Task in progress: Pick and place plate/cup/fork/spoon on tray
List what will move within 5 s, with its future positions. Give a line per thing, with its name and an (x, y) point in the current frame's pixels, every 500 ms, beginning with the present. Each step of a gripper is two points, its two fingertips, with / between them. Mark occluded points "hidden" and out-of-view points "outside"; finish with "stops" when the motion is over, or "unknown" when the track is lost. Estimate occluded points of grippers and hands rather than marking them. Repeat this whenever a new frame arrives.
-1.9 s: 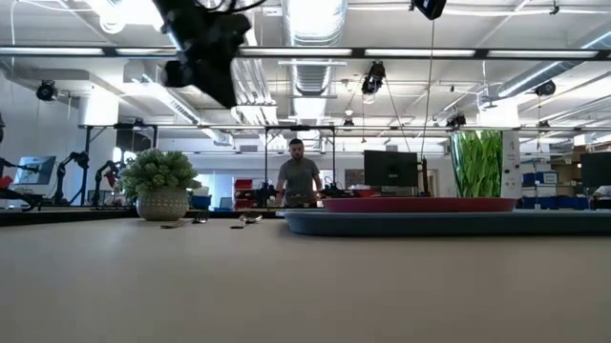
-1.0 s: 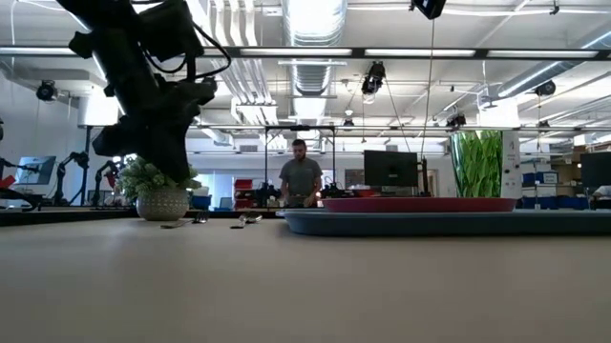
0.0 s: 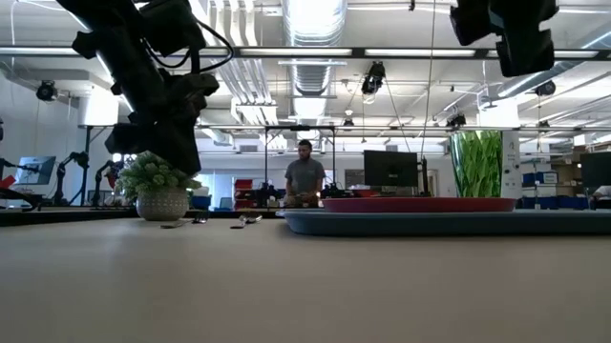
red plate: (419, 206) (419, 206) (419, 206) (424, 206) (429, 206) (436, 206) (451, 206) (466, 206) (478, 206) stops
robot's left gripper: (195, 171)/(198, 169) (195, 171)/(198, 169) (195, 171)/(198, 169) (195, 171)/(198, 169) (195, 171)/(198, 169) (195, 172)/(198, 169) (194, 172)/(198, 169) (195, 171)/(198, 169) (194, 172)/(198, 169) (149, 193)/(152, 192) (189, 183)/(193, 182)
robot's right gripper: (511, 103)/(512, 113) (459, 142)/(459, 149) (474, 203)/(474, 203) (479, 248)/(479, 248) (523, 249)/(523, 249) (488, 234)/(488, 234) (463, 257)/(463, 257) (522, 274)/(522, 274) (441, 194)/(441, 194) (390, 33)/(390, 33) (390, 6)/(389, 11)

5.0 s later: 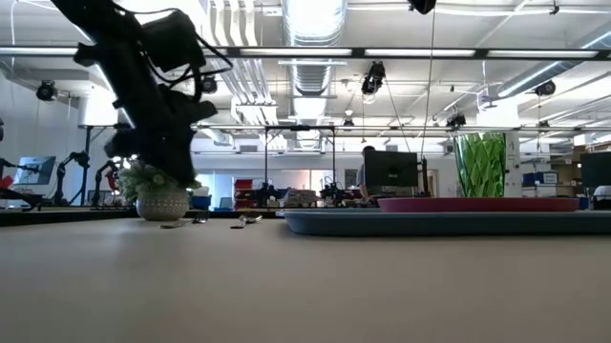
metal fork: (186, 222) (186, 222) (193, 222) (203, 222) (204, 222) (202, 221) (237, 134) (300, 142) (352, 152) (344, 173) (358, 187)
robot's left gripper: (189, 183)/(193, 182) (183, 200)/(196, 196) (181, 214)/(200, 211) (201, 230)/(221, 226) (195, 233)/(205, 232) (199, 230)/(199, 230) (242, 133)/(242, 133) (305, 140)/(305, 140) (355, 151)/(355, 151) (347, 174)/(347, 174) (344, 160)/(344, 160)
robot's right gripper: (390, 6)/(389, 11) outside/(391, 9) outside/(391, 7) outside/(392, 6) outside/(392, 6) outside/(393, 6) outside/(393, 6) outside/(393, 5) outside/(395, 0) stops

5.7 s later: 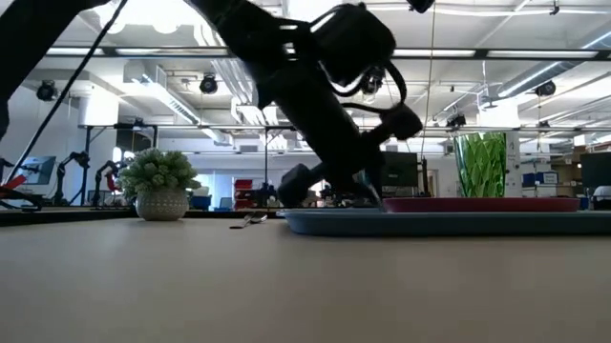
metal fork: (378, 205) (371, 208) (365, 211) hidden hidden hidden hidden hidden hidden hidden hidden
robot's left gripper: (380, 196)/(380, 196) (364, 200)/(364, 200) (363, 204)/(363, 204) (363, 207)/(364, 206) (359, 209)/(367, 205) (299, 181)/(306, 180) (279, 194)/(292, 194) (254, 195)/(271, 198) (242, 202)/(259, 205) (235, 228)/(253, 229) (246, 226)/(264, 226)
robot's right gripper: (405, 4)/(401, 10) (407, 6)/(403, 12) (408, 5)/(404, 11) outside/(408, 5) outside/(408, 5) outside/(411, 2) stops

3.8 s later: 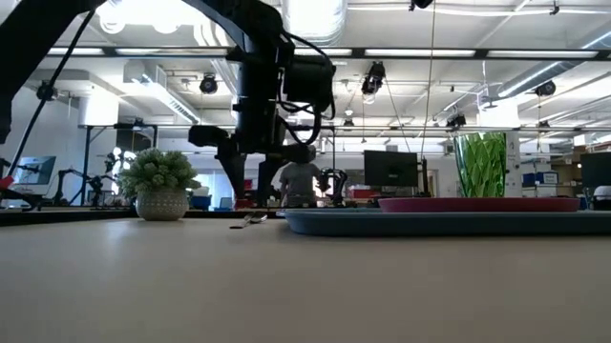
metal spoon: (249, 222) (250, 222) (251, 222) (252, 222) (256, 222) (252, 220) (286, 132) (336, 188) (329, 205) (329, 206) hidden
robot's left gripper: (242, 199)/(258, 202) (233, 210)/(250, 213) (238, 229)/(255, 230) (248, 223)/(265, 224) (252, 226)/(261, 226) (253, 221)/(253, 221) (288, 130)/(288, 130) (333, 176)/(333, 176) (329, 192)/(329, 192) (327, 193)/(327, 193) (337, 216)/(337, 216)
robot's right gripper: outside/(412, 1) outside/(413, 2) outside/(413, 3) outside/(413, 3) outside/(414, 3) (423, 3)/(418, 10) stops

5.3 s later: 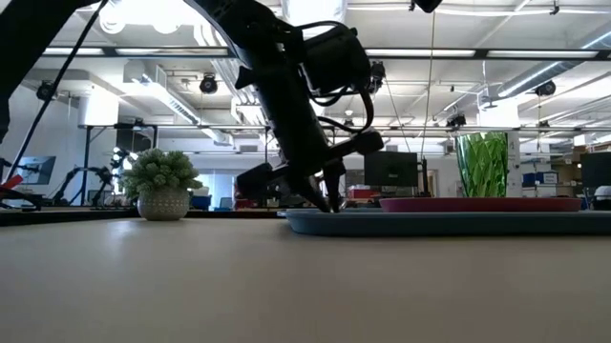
red plate: (480, 206) (480, 206) (480, 206) (480, 206) (480, 206) (480, 206) (480, 206) (480, 206) (475, 206) (441, 206) (381, 206)
green faceted cup: (482, 168) (482, 168) (482, 168) (482, 168) (482, 168) (482, 168) (482, 168) (482, 168) (479, 168) (456, 166) (413, 164)
blue-grey tray: (460, 222) (460, 222) (460, 222) (460, 222) (460, 222) (460, 222) (460, 222) (460, 222) (454, 222) (415, 223) (345, 225)
robot's left gripper: (335, 216)/(336, 216) (332, 208)/(345, 203) (309, 52)/(319, 45) (257, 39)/(264, 32) (276, 140)/(279, 139) (315, 181)/(315, 181) (300, 195)/(300, 195) (294, 207)/(294, 207) (279, 220)/(279, 220) (232, 226)/(232, 226) (163, 220)/(163, 220)
robot's right gripper: (424, 4)/(419, 10) (426, 5)/(420, 12) (446, 24)/(443, 27) (467, 51)/(467, 51) (478, 28)/(478, 28) stops

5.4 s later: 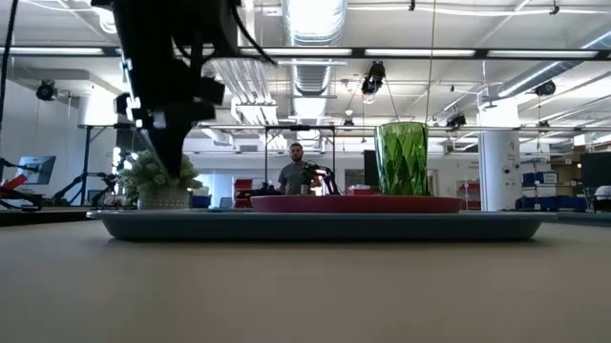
red plate: (357, 206) (357, 206) (357, 206) (357, 206) (357, 206) (362, 206) (383, 206) (401, 206) (406, 206) stops
green faceted cup: (402, 163) (402, 163) (402, 163) (402, 163) (404, 162) (411, 161) (430, 158) (444, 156) stops
blue-grey tray: (322, 226) (322, 226) (322, 226) (322, 226) (322, 226) (329, 227) (355, 229) (375, 231) stops
robot's left gripper: (172, 180)/(172, 180) (180, 128)/(180, 128) (180, 129)/(180, 129) (179, 130)/(179, 130) (178, 132)/(178, 132) (172, 140)/(172, 140) (168, 144)/(168, 144) (178, 143)/(178, 143) (174, 189)/(174, 189) (144, 211)/(144, 211) (136, 213)/(136, 213)
robot's right gripper: (472, 27)/(472, 27) (488, 117)/(488, 117) (490, 189)/(490, 189) (497, 247)/(497, 247) (468, 289)/(468, 289) (504, 277)/(504, 277) (551, 293)/(551, 293) outside (478, 28)/(478, 28) outside outside

